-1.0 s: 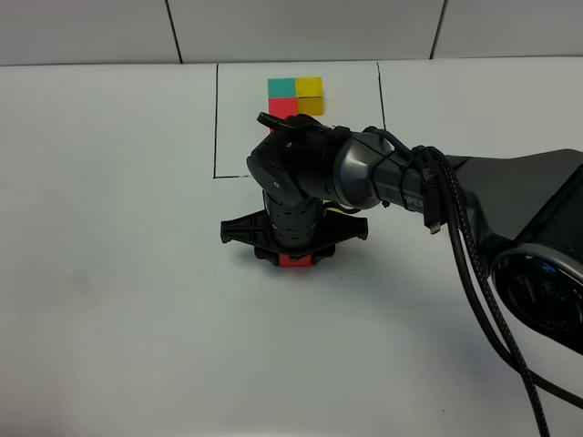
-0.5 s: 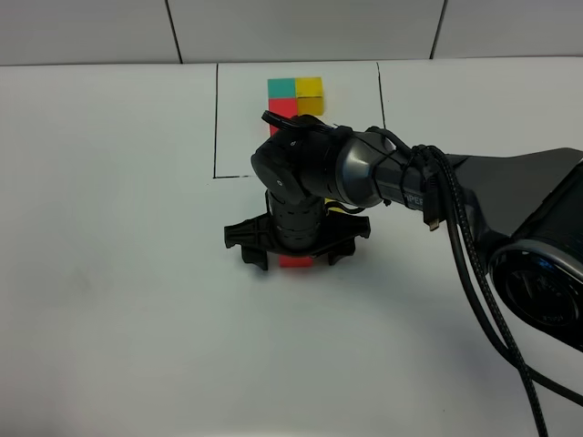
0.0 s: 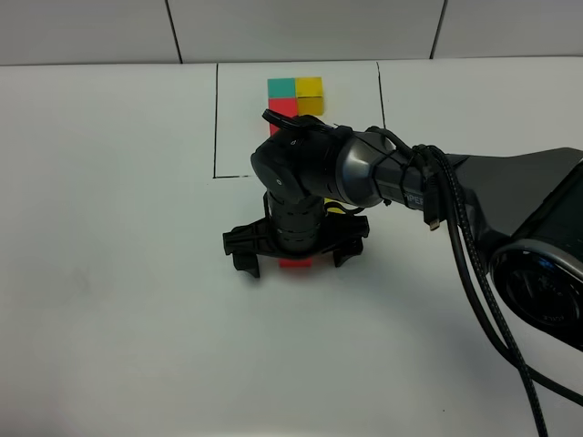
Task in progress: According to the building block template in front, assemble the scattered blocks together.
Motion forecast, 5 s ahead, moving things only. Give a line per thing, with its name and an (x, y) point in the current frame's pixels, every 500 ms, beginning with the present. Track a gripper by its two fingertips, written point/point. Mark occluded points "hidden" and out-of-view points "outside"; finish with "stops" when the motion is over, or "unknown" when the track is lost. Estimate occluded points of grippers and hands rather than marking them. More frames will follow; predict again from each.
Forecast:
black robot gripper: (256, 276)/(338, 265) (267, 246)/(356, 232) (312, 218)/(401, 204) outside outside outside outside outside outside outside outside

